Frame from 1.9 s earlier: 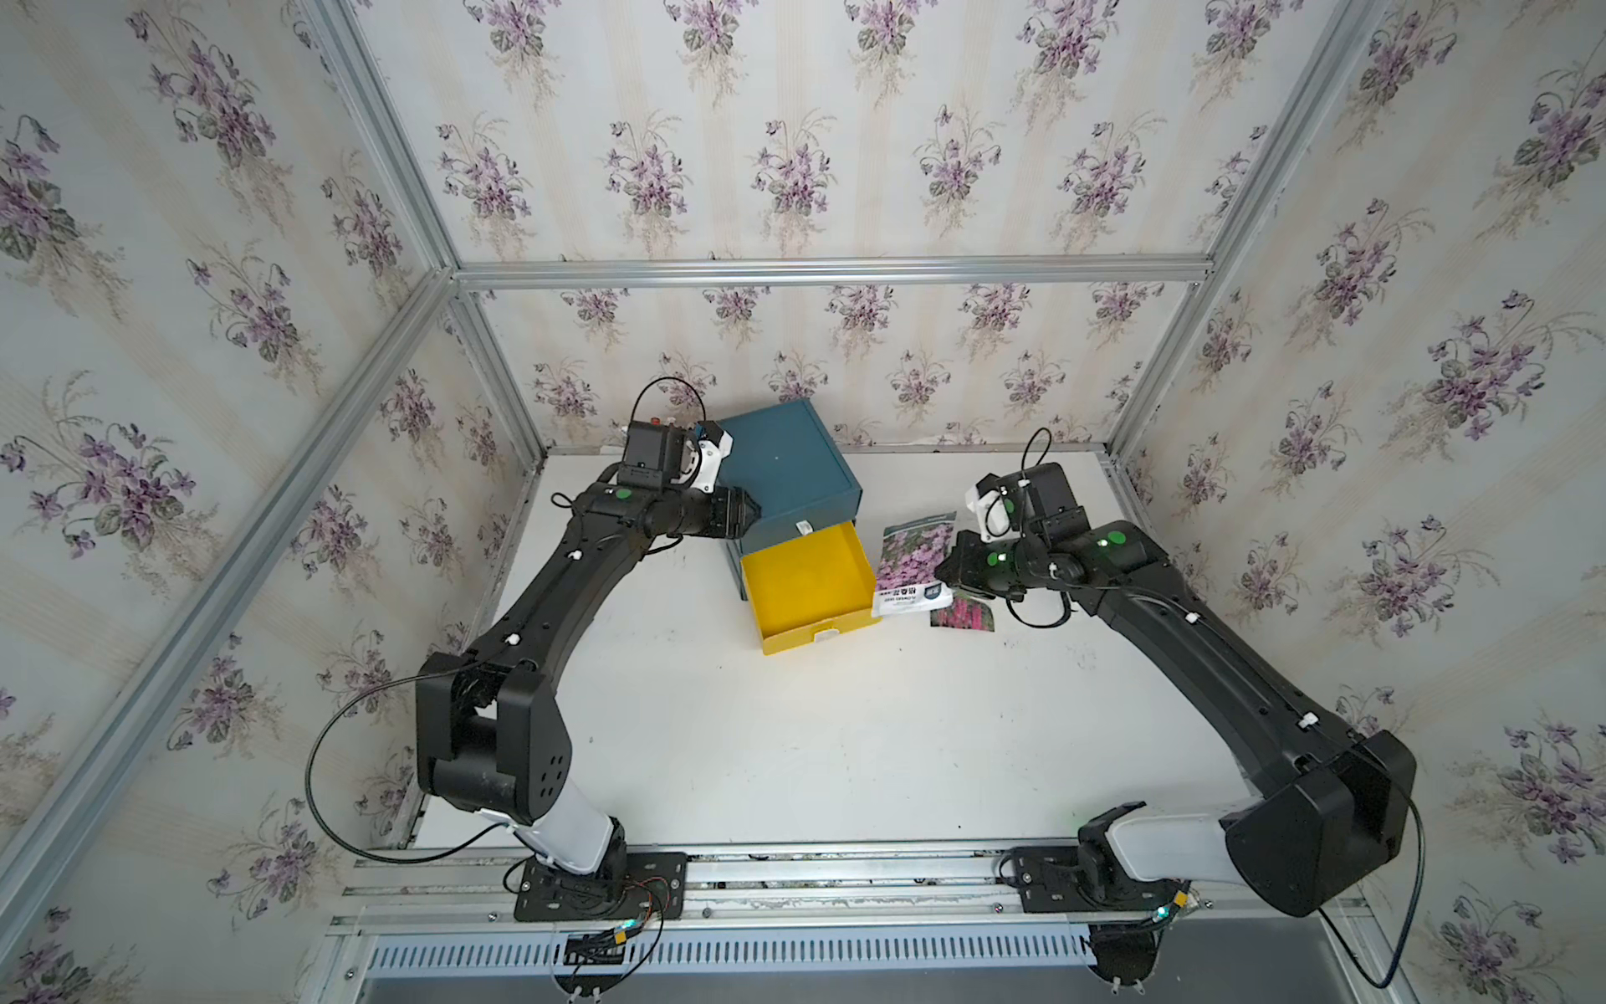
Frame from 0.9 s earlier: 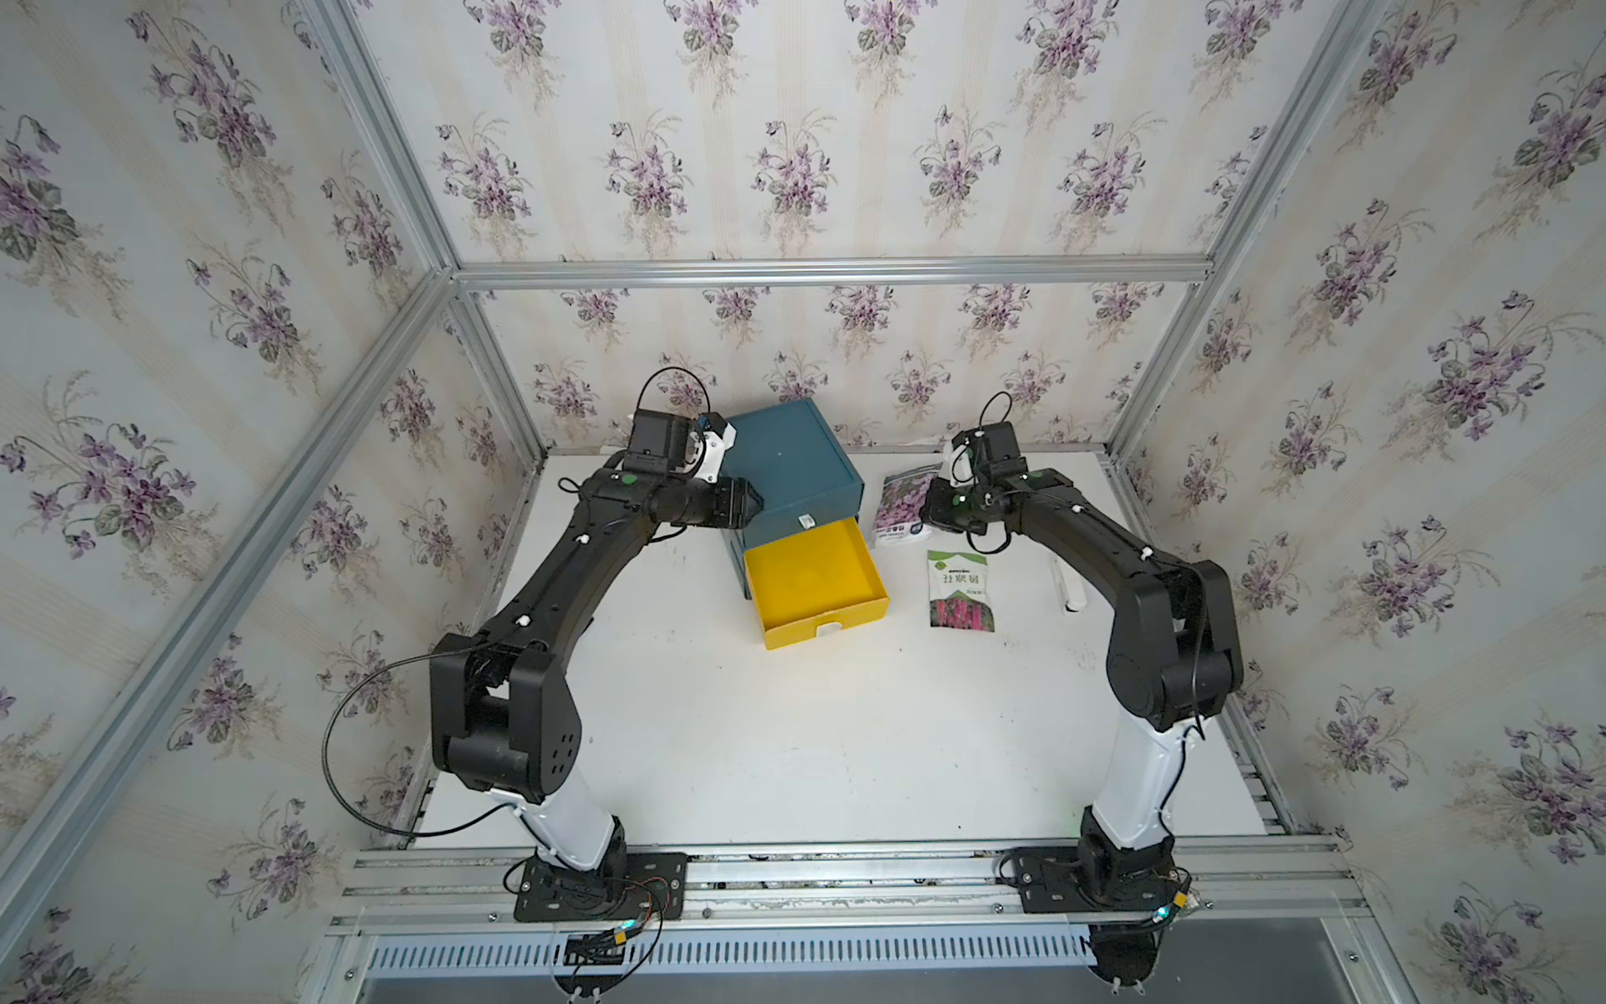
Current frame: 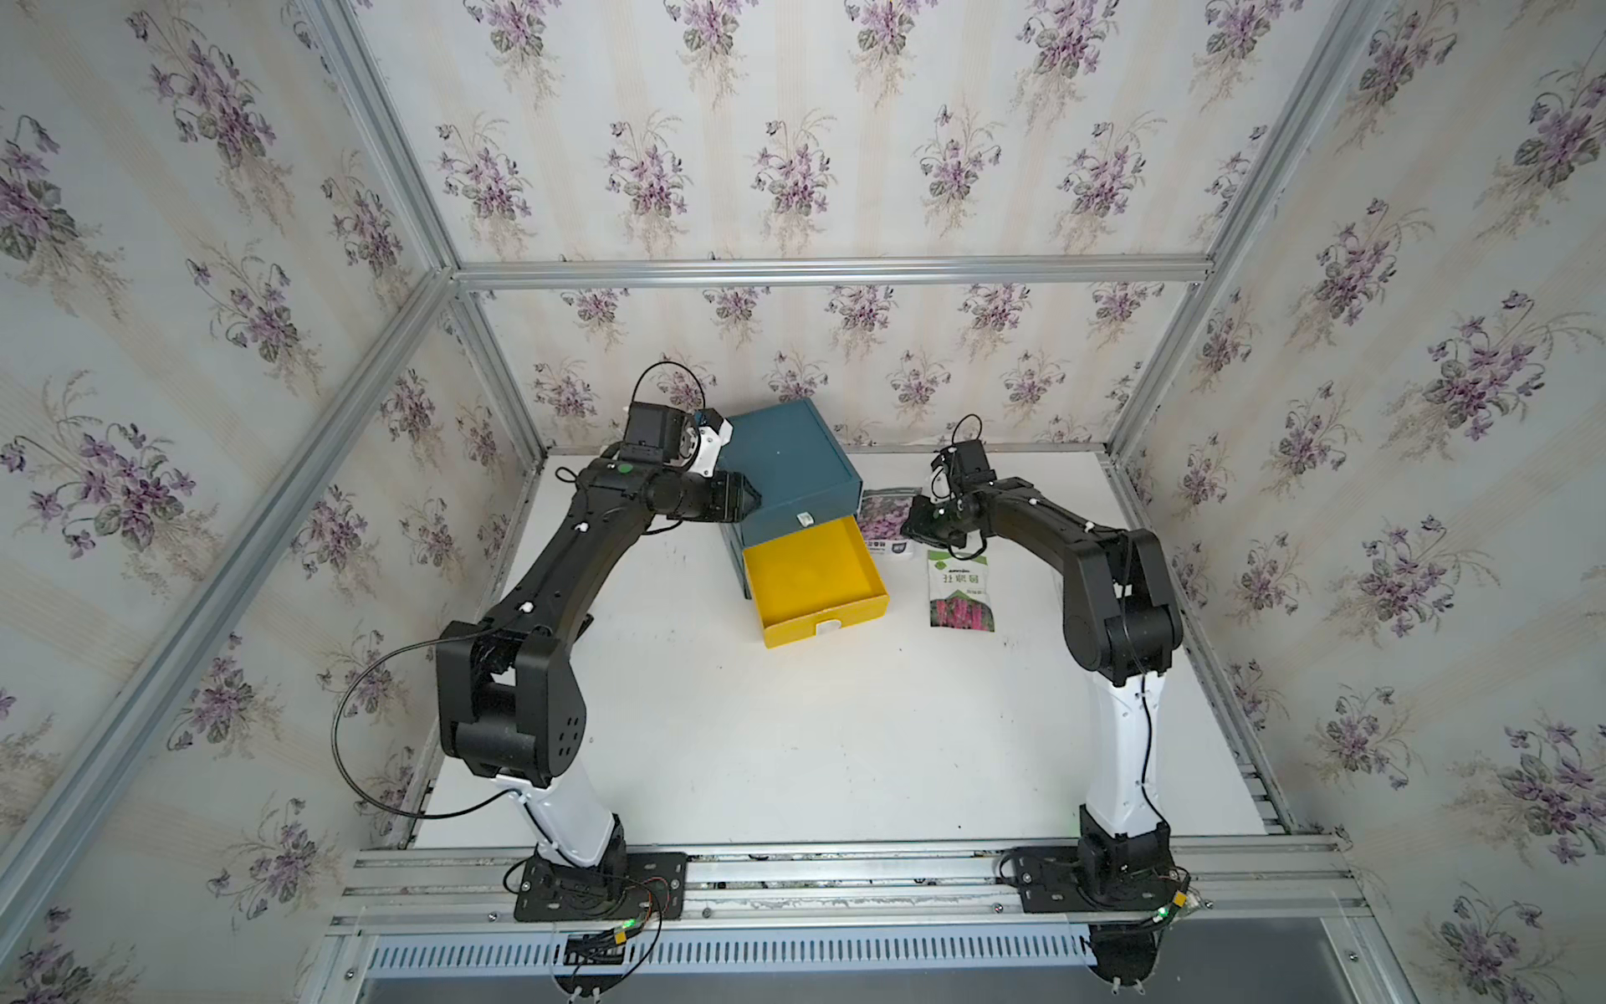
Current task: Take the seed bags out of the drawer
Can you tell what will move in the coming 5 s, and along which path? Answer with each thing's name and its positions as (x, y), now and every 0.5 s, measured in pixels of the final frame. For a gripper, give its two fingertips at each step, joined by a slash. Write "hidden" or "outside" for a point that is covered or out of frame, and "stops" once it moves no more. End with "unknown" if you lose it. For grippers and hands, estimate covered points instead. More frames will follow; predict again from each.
yellow drawer: (813, 582) (813, 582) (813, 582) (813, 582) (812, 579) (809, 570) (802, 551) (792, 529) (787, 517) stops
right gripper: (901, 527)/(903, 535) (901, 523)/(906, 543) (862, 592)/(875, 617) (828, 648)/(849, 677) (820, 637)/(839, 670) (814, 615)/(832, 652) (808, 586)/(826, 625) (797, 561)/(813, 602) (796, 548)/(811, 590) (801, 553)/(816, 590) (804, 575)/(816, 594)

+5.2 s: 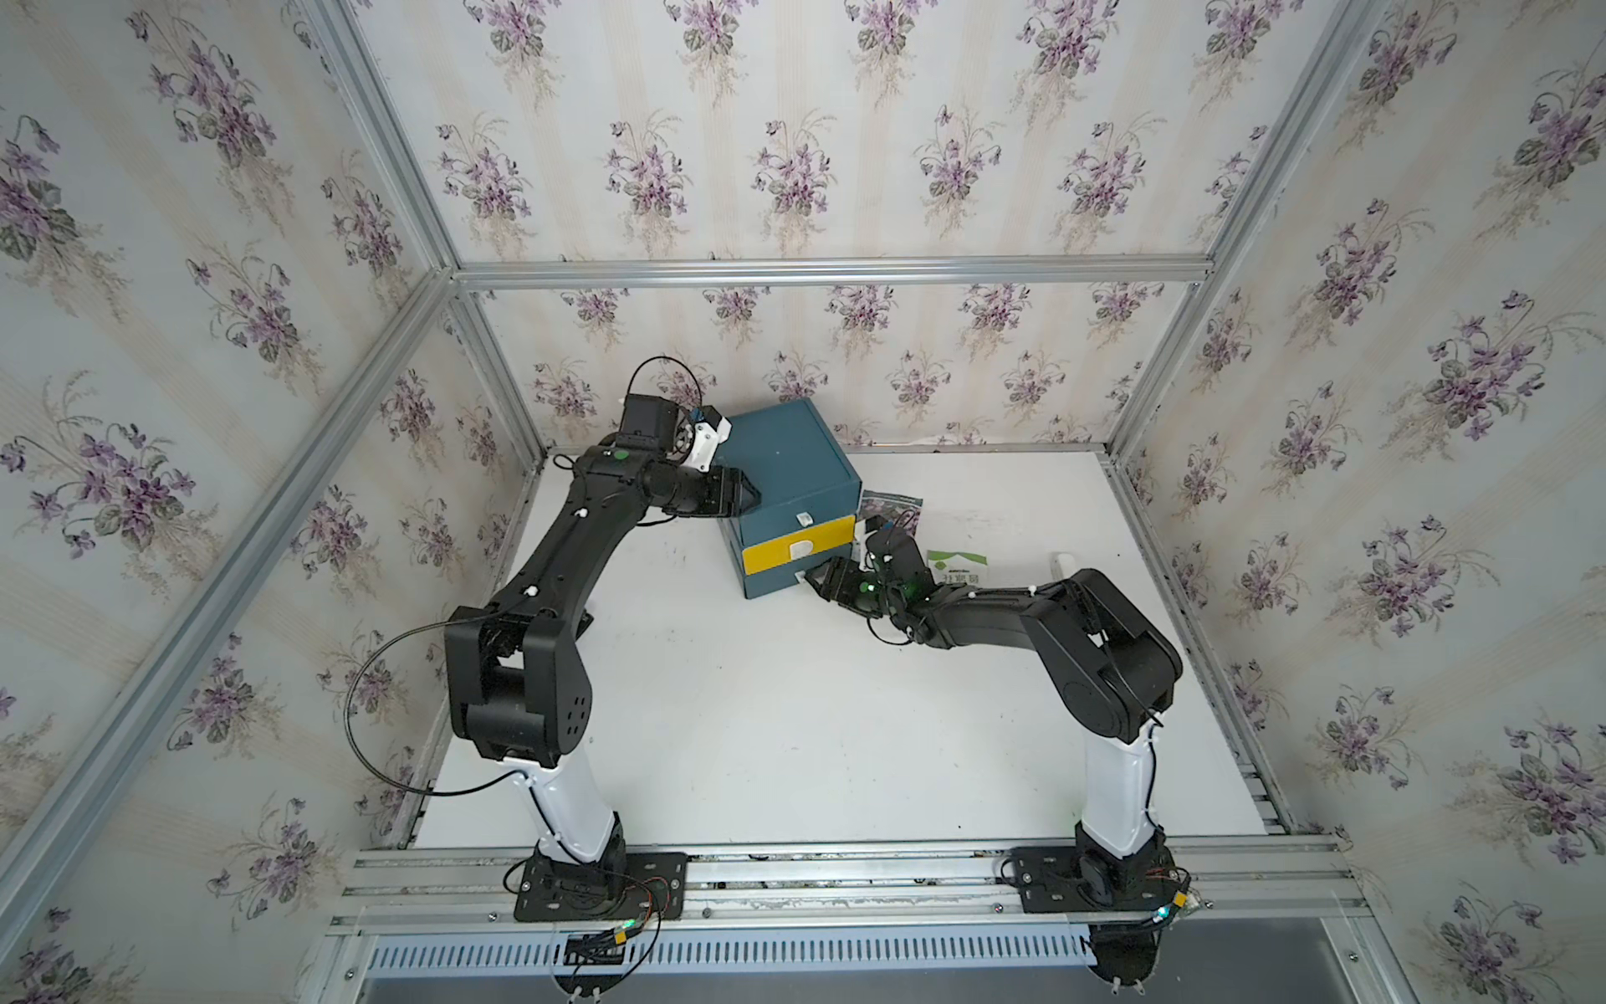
teal drawer: (788, 540) (788, 540) (788, 537) (788, 538) (790, 545) (800, 568) (809, 597) (814, 612) (818, 627) stops
green and yellow seed bag: hidden hidden hidden hidden hidden (783, 565) (791, 589) (794, 605) (800, 623) stops
right gripper: (806, 575)/(816, 590) (800, 575)/(811, 585) (798, 567)/(806, 577) (801, 568)/(806, 576) (806, 577)/(811, 585) (810, 605)/(814, 613) (819, 635)/(824, 642) (824, 653)/(829, 661) (830, 673)/(836, 681) (828, 671)/(838, 686) (821, 640)/(838, 657)

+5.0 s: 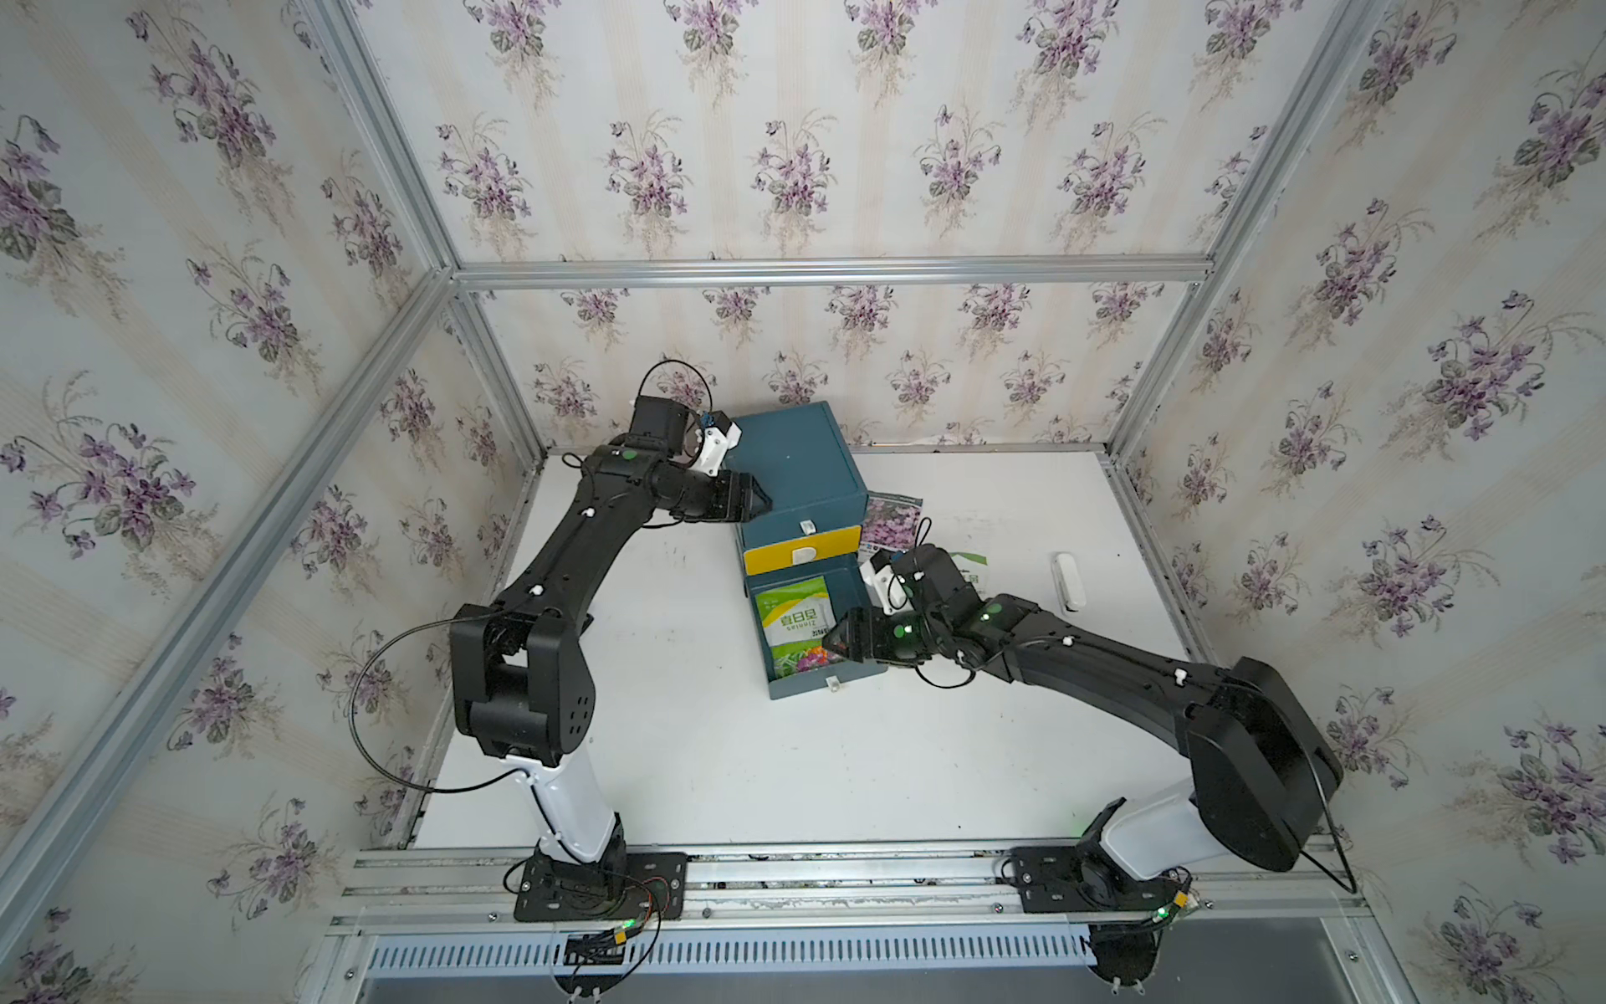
green and yellow seed bag: (800, 625) (800, 625) (803, 627) (799, 626) (796, 625) (795, 622) (809, 615) (833, 615) (906, 619) (953, 653) (956, 690)
right gripper: (821, 638)/(838, 655) (798, 610)/(821, 625) (806, 615)/(821, 630) (800, 619)/(815, 632) (808, 622)/(817, 633) (811, 617)/(818, 627) (824, 607)/(829, 617) (848, 605)/(853, 615) (923, 615)/(929, 625) (969, 649)/(974, 659) (971, 683)/(976, 693)

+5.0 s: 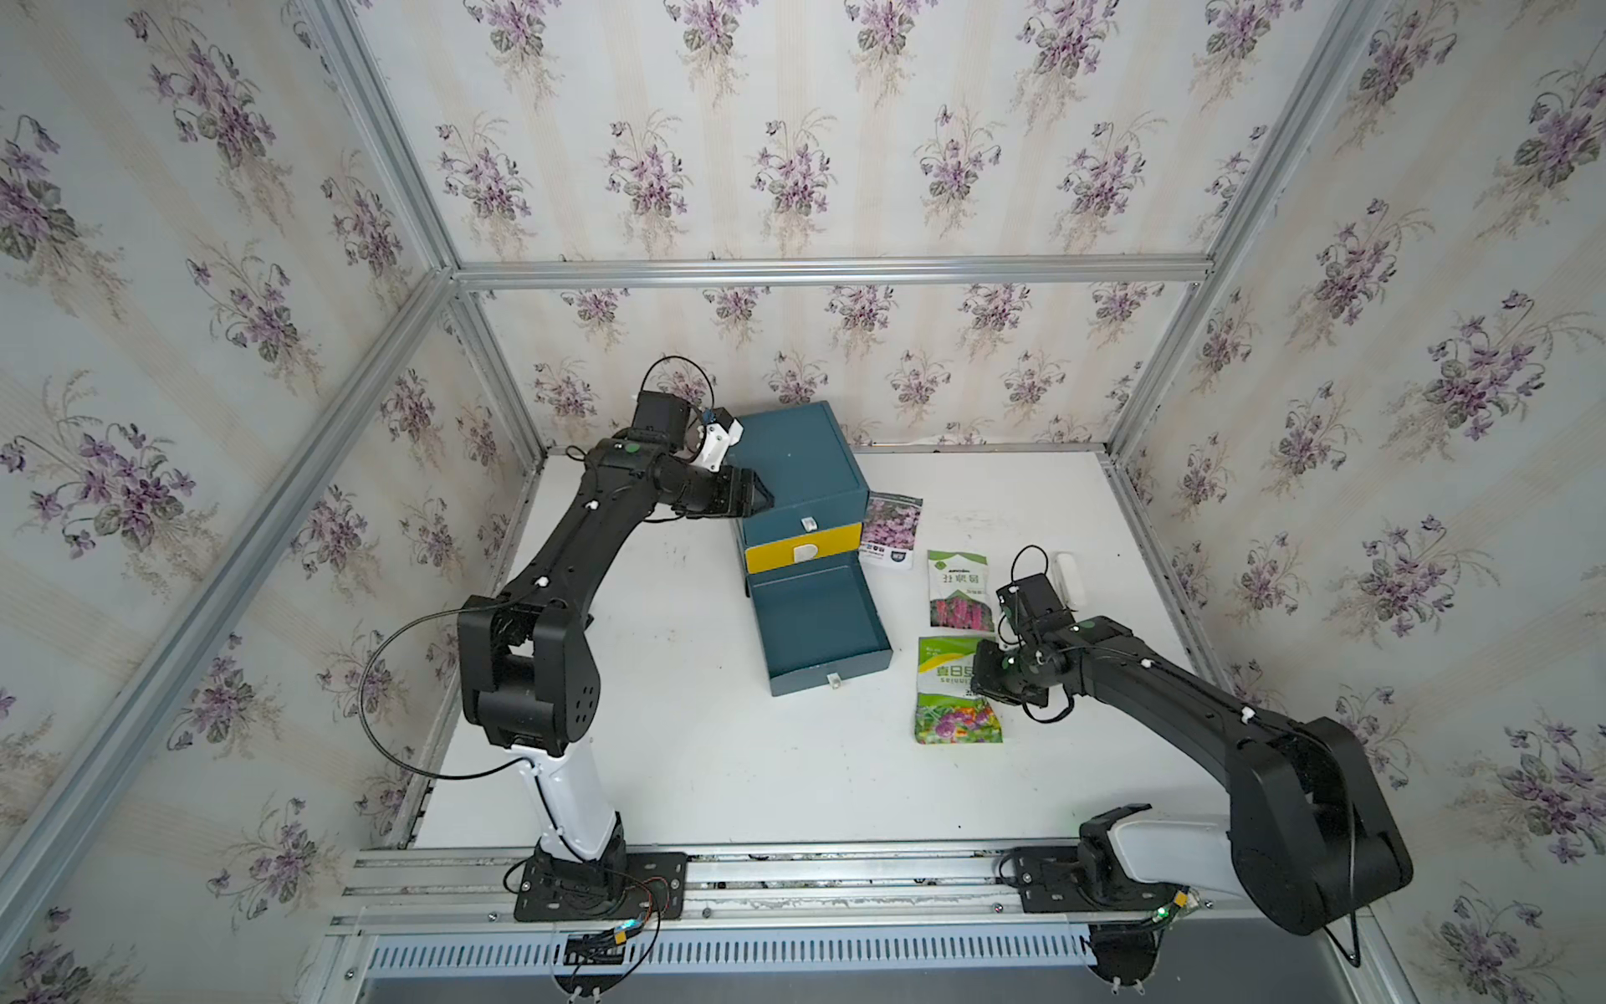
teal drawer: (818, 625) (818, 625) (818, 625) (818, 625) (816, 618) (813, 606) (811, 595) (802, 570) (796, 551) stops
right gripper: (971, 683)/(976, 693) (966, 668)/(979, 685) (881, 685)/(896, 713) (834, 696)/(851, 731) (810, 688)/(827, 726) (802, 668)/(818, 707) (793, 648)/(808, 688) (785, 612)/(798, 652) (777, 595)/(787, 635) (776, 589)/(784, 627) (787, 585)/(799, 625)

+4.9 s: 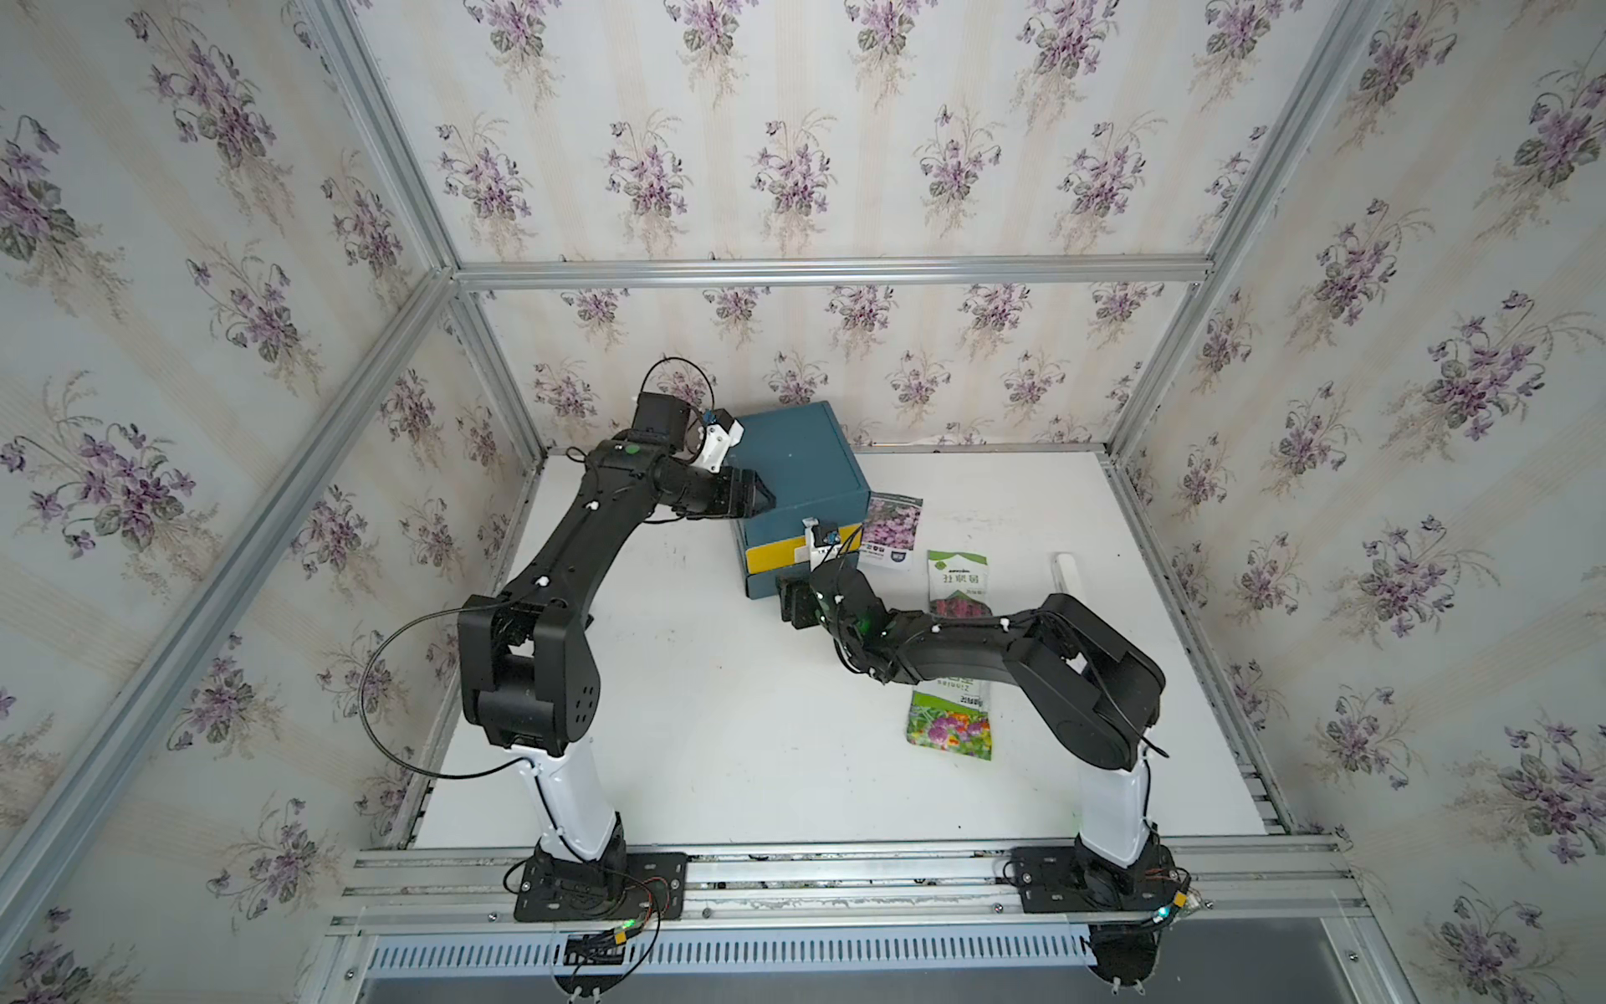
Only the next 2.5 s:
left gripper: (773, 494)/(765, 510) (760, 489)/(758, 515) (727, 500)/(725, 541) (703, 564)/(701, 609) (695, 575)/(691, 618) (686, 586)/(681, 627)
right gripper: (778, 585)/(790, 625) (823, 587)/(831, 625) (927, 549)/(929, 587) (1012, 549)/(1005, 590) (1018, 559)/(1008, 601) (1024, 568)/(1012, 613)

